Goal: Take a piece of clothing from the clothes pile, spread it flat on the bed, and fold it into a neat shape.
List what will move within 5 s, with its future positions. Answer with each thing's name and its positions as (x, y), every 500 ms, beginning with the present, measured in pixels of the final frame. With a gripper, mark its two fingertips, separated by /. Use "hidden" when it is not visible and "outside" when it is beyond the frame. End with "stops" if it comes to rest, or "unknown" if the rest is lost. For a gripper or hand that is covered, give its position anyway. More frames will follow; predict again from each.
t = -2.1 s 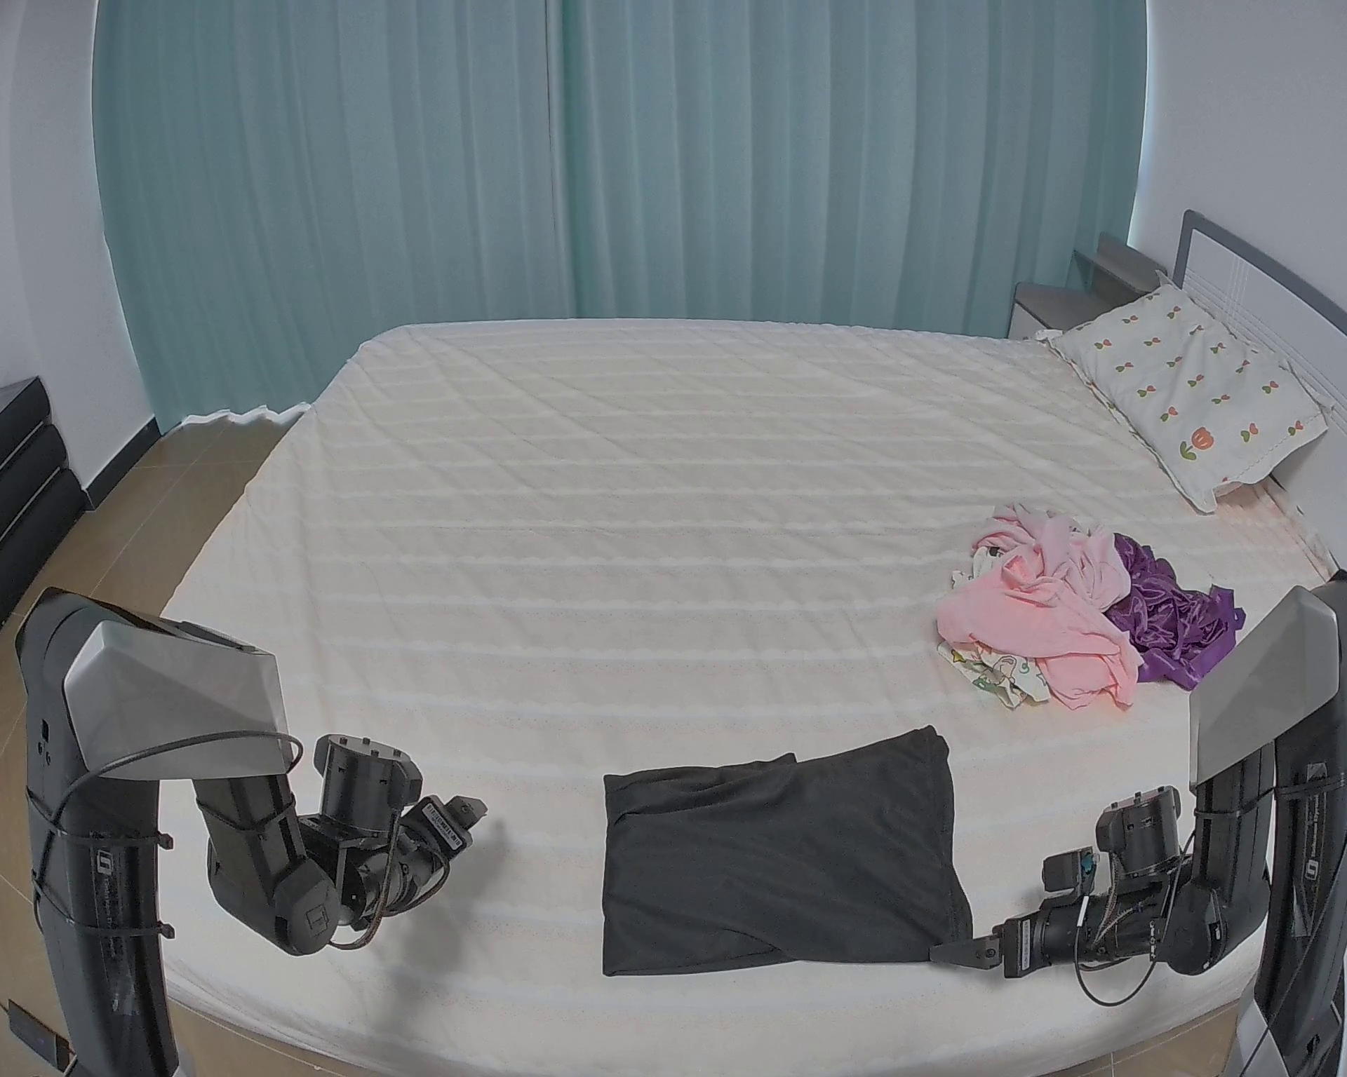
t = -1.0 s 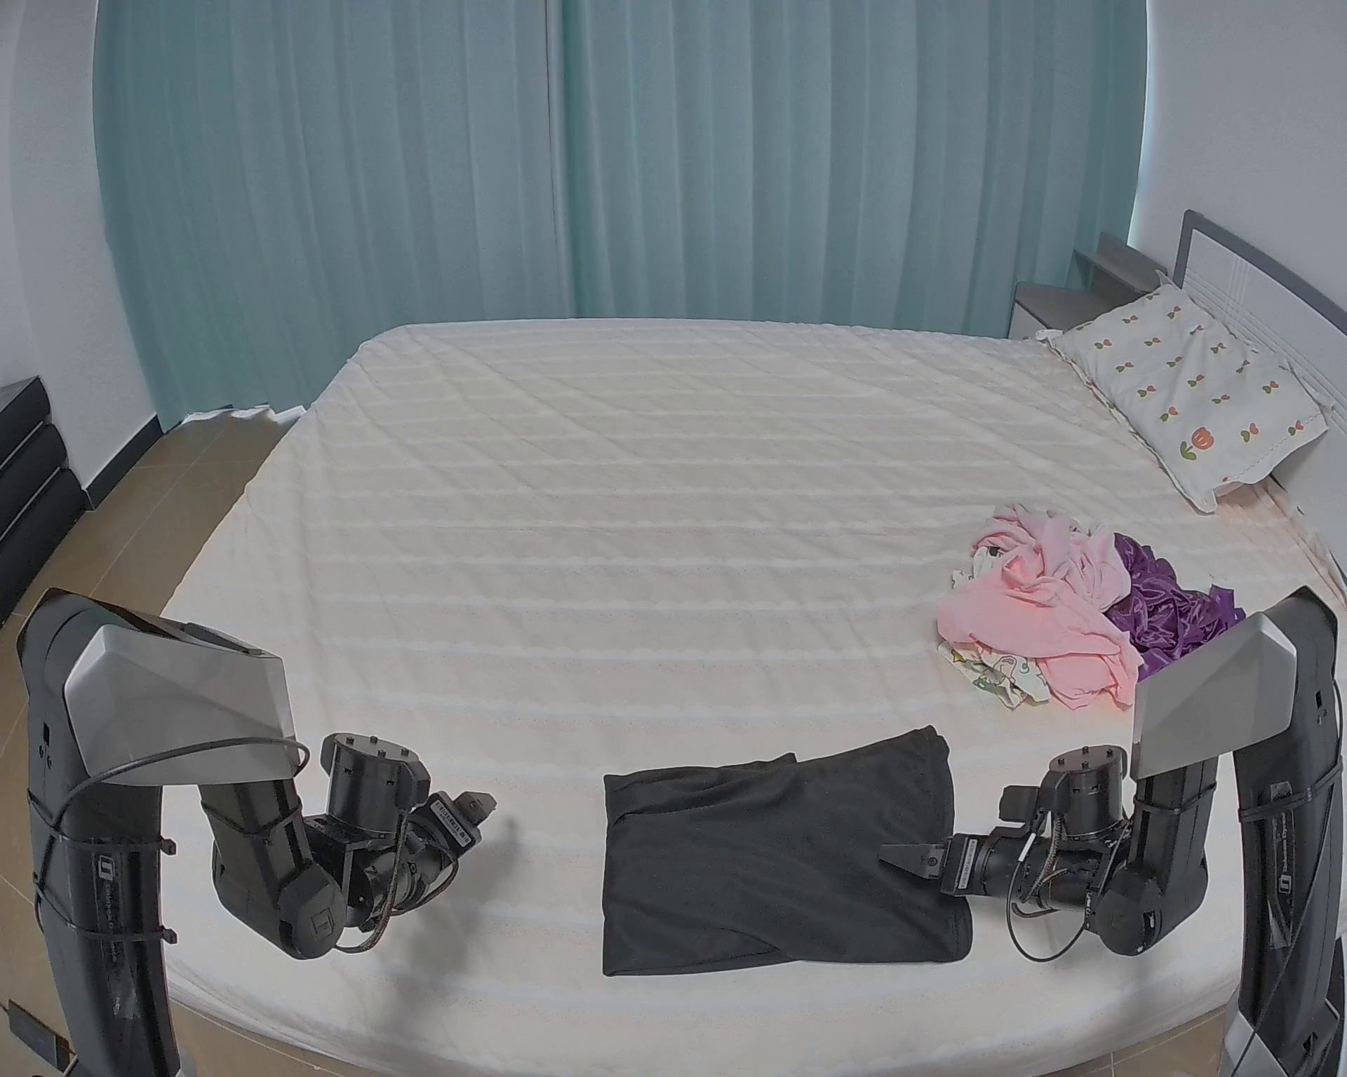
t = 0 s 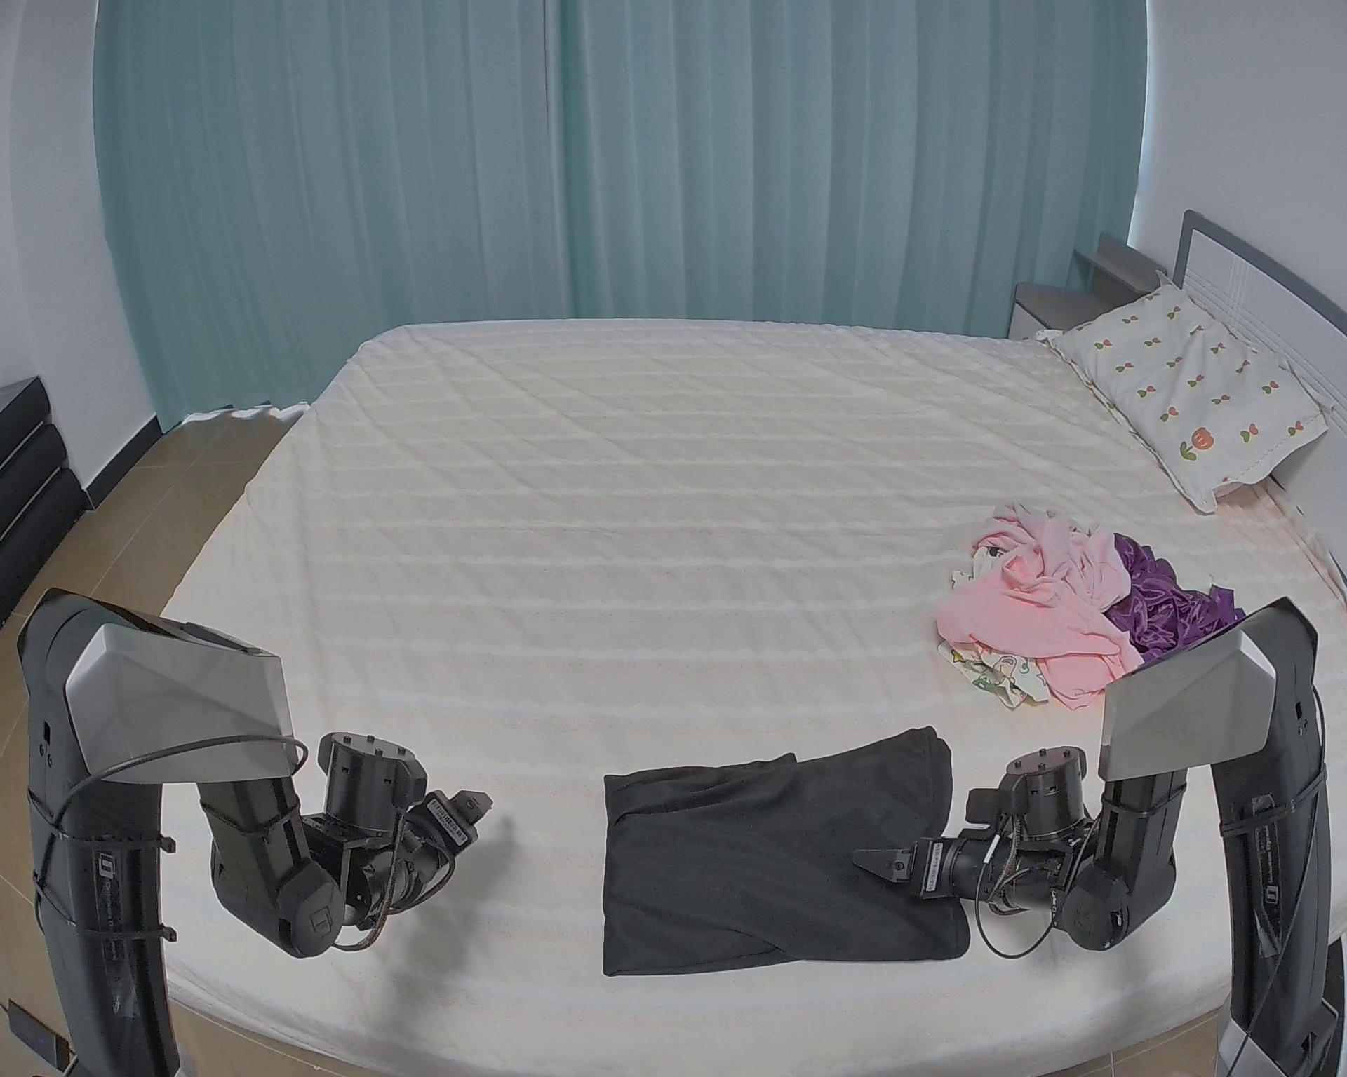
robot's right gripper: (863, 852)/(933, 852) (879, 845)/(947, 848) (824, 844)/(891, 848) (836, 846)/(854, 847) (846, 846)/(852, 847) (858, 845)/(865, 847) (870, 849)/(876, 850) (883, 853)/(890, 855) (892, 850)/(899, 852) (886, 856)/(901, 859) (901, 814)/(956, 837)

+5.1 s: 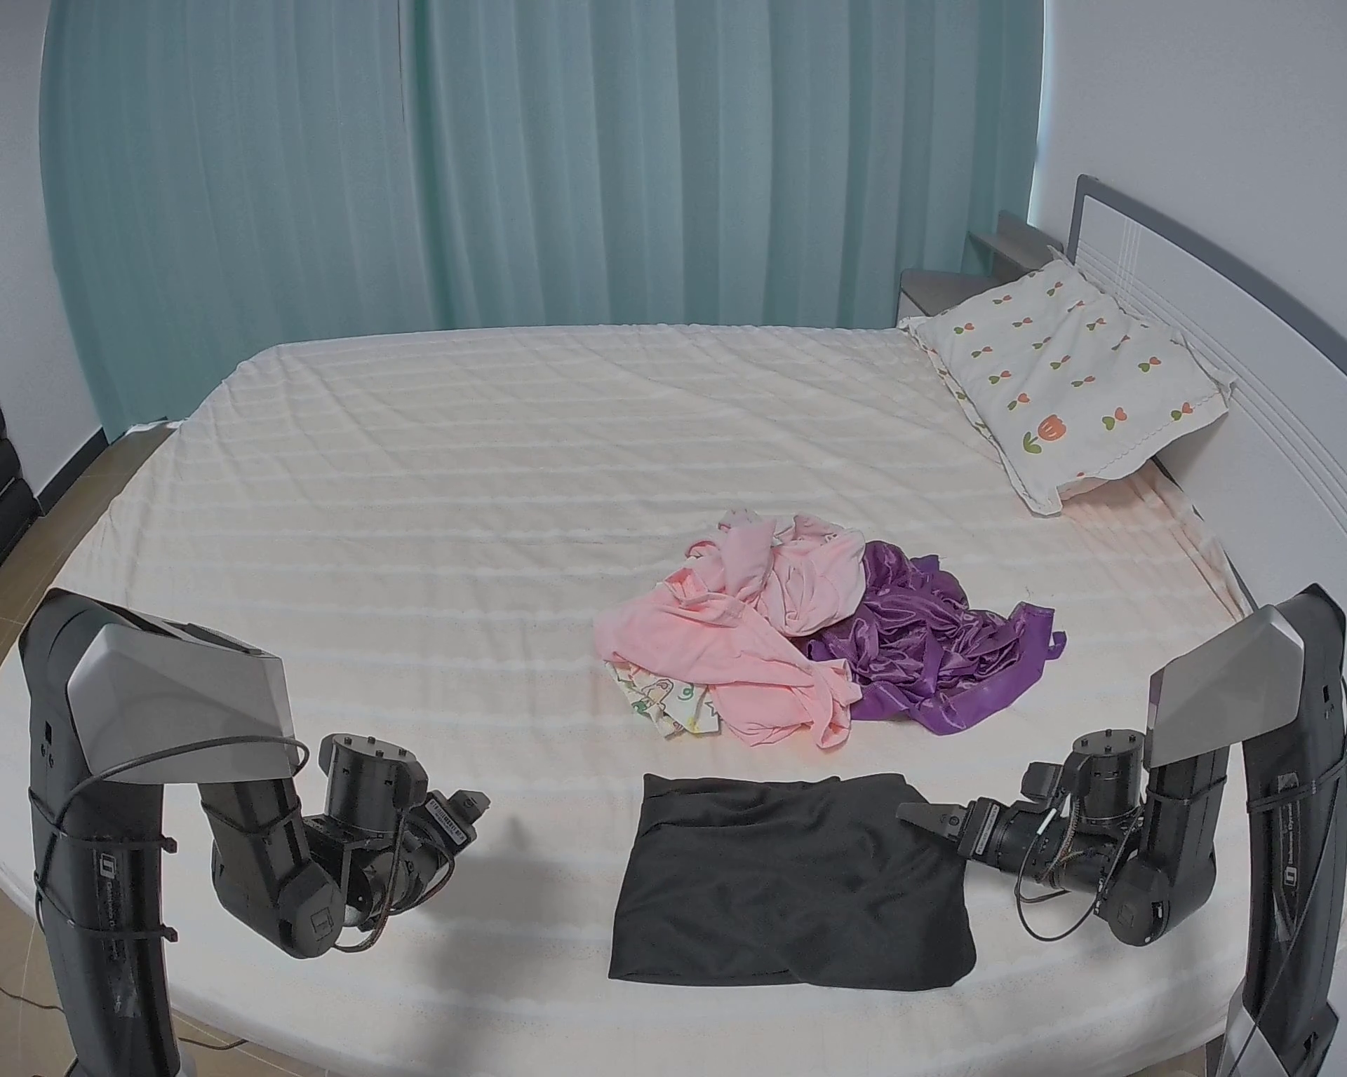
black folded garment: (794, 883) (794, 883) (794, 883) (798, 875) (798, 877) (796, 835) (798, 828) (800, 821) stops
robot's right gripper: (904, 805)/(958, 829) (905, 791)/(947, 821) (933, 796)/(935, 798) (937, 771)/(940, 773) (925, 792)/(980, 815) (926, 865)/(982, 869) (920, 889)/(969, 889) (953, 896)/(957, 896) (966, 916)/(970, 915) (942, 896)/(1000, 888) (916, 738)/(962, 773)

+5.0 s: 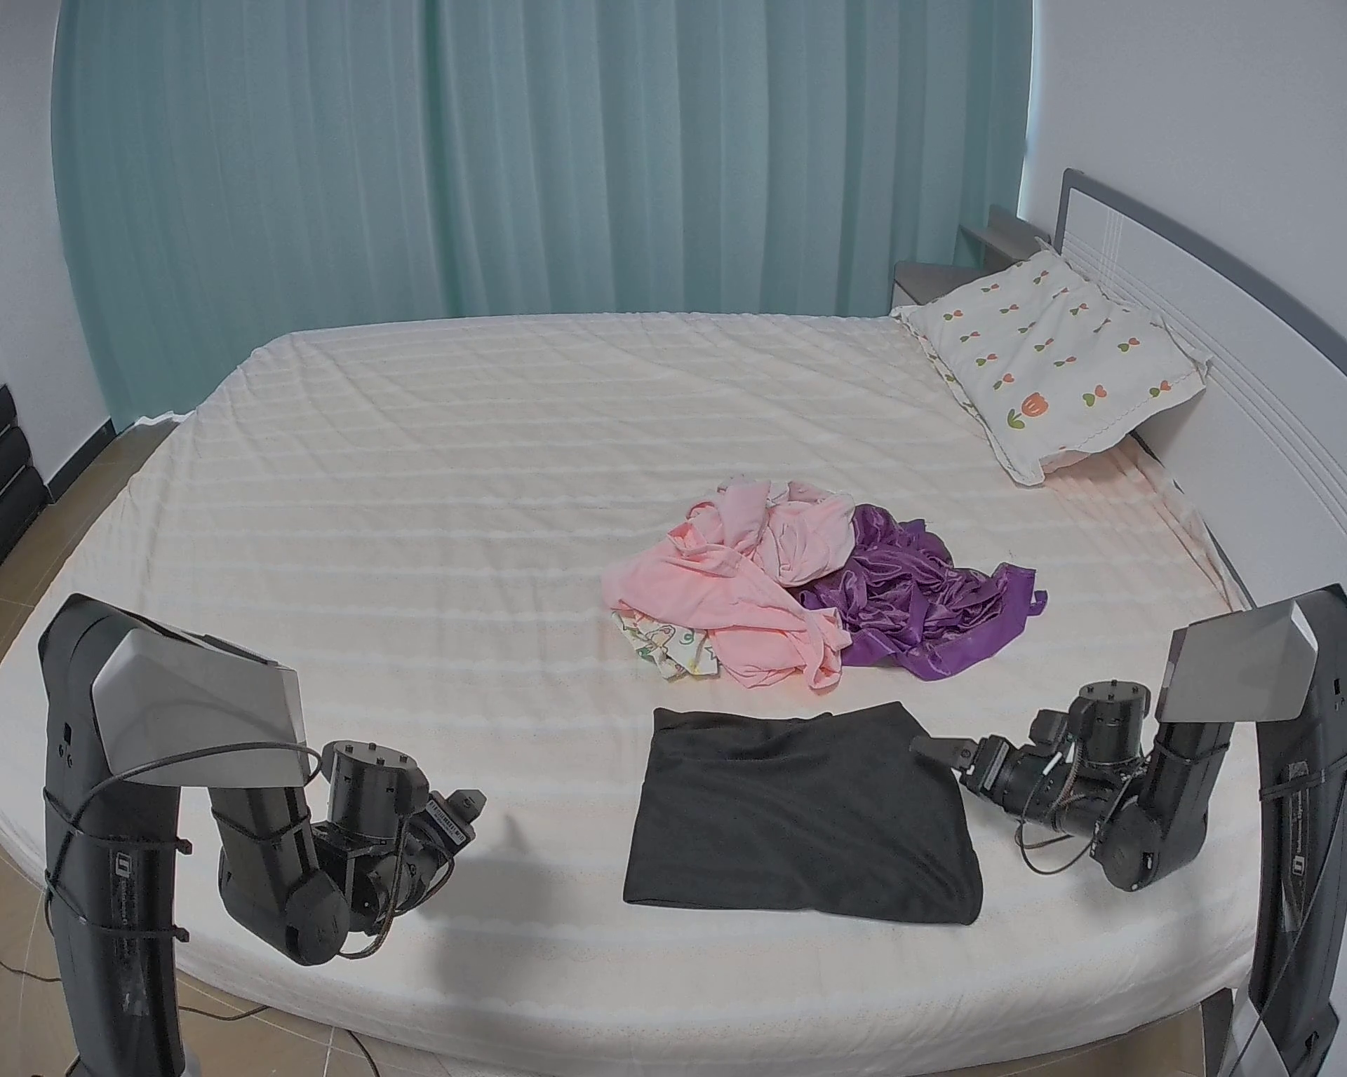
robot's left gripper: (418, 854)/(481, 799) (418, 854)/(481, 798) (418, 855)/(482, 800) (418, 856)/(481, 800) (416, 841)/(477, 783) (382, 768)/(446, 708) (262, 699)/(329, 640) (156, 772)/(218, 727) (81, 878)/(145, 880) (20, 881)/(90, 885) outside/(60, 874)
robot's right gripper: (916, 738)/(962, 773) (914, 739)/(916, 742) (926, 733)/(929, 735) (928, 727)/(935, 735) (944, 689)/(986, 735) (1009, 621)/(1049, 675) (1121, 626)/(1164, 657) (1193, 733)/(1231, 744) (1209, 907)/(1256, 877) (1244, 938)/(1301, 884) (1262, 917)/(1334, 864)

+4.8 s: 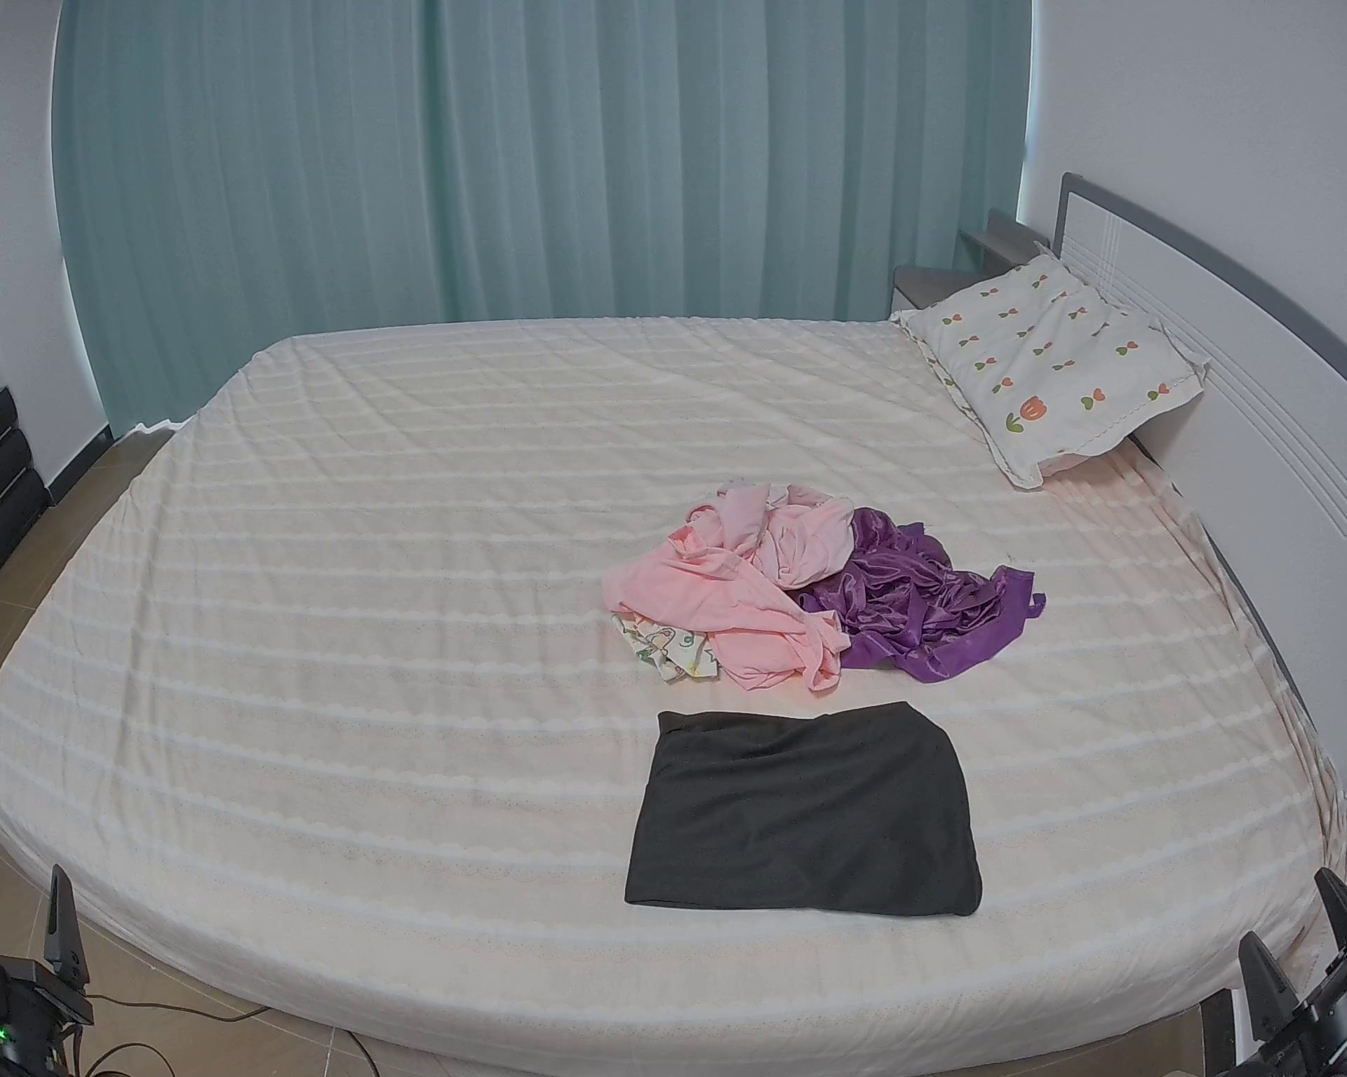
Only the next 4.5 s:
robot's left gripper: outside/(62, 872) outside/(59, 884) (12, 873)/(105, 907) (44, 879)/(140, 932) (79, 900)/(178, 965) stops
robot's right gripper: (1252, 929)/(1321, 870) (1274, 904)/(1345, 861) (1287, 891)/outside (1275, 901)/(1344, 860) (1267, 910)/(1339, 861) (1309, 863)/outside (1278, 894)/outside (1259, 913)/(1332, 866) stops

